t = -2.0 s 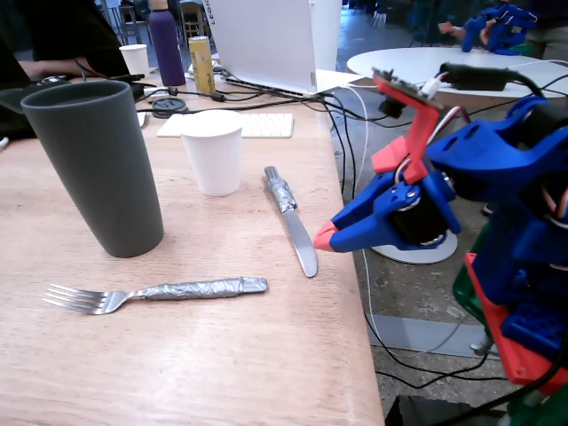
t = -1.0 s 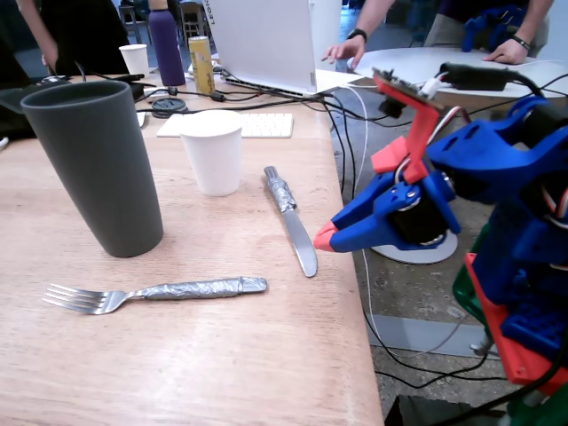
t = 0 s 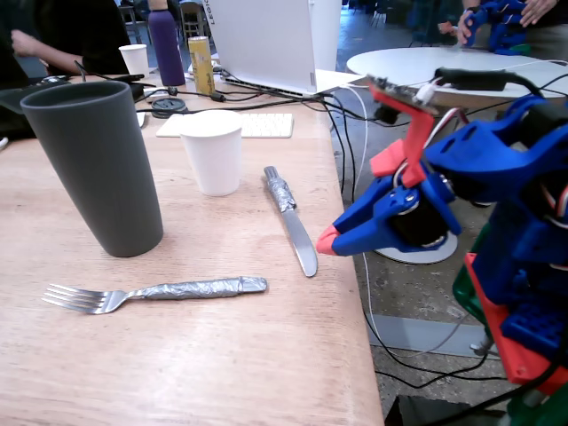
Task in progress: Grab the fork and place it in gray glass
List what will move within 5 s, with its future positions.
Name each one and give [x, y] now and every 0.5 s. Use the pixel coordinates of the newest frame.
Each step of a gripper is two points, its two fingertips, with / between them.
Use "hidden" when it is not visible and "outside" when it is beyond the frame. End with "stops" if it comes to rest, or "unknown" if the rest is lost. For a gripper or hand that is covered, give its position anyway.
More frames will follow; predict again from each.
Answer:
fork with taped handle: [156, 294] [156, 294] [156, 294] [156, 294] [156, 294] [156, 294] [156, 294] [156, 294] [155, 289] [154, 274] [123, 182]
gripper: [317, 245]/[317, 245] [287, 185]/[287, 185] [232, 200]/[232, 200] [191, 273]/[191, 273] [192, 265]/[192, 265] [182, 282]/[191, 238] [188, 262]/[199, 222] [205, 282]/[212, 241] [209, 288]/[210, 279] [213, 287]/[213, 278] [166, 206]/[166, 195]

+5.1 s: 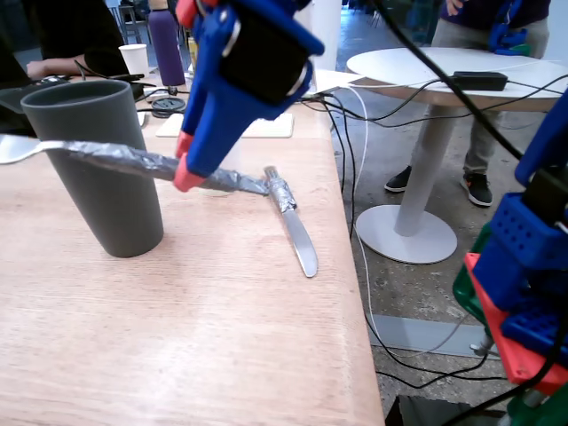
fork with taped handle: [115, 160] [120, 67] [96, 12] [93, 16] [64, 28] [27, 43] hidden hidden [59, 144] stops
gripper: [182, 179]/[181, 169] [188, 112]/[188, 102] outside outside outside outside/[10, 45] [9, 73]/[65, 56] [6, 60]/[70, 43] outside [238, 84]/[250, 72] [273, 173]/[273, 173]

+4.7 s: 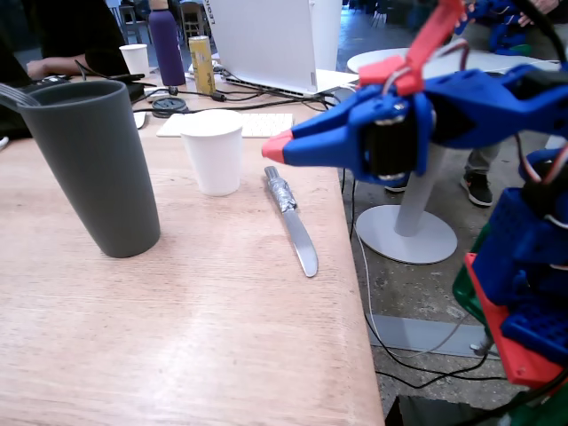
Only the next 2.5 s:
gripper: [263, 150]/[263, 150] [287, 202]/[287, 202] [314, 249]/[314, 249] stops

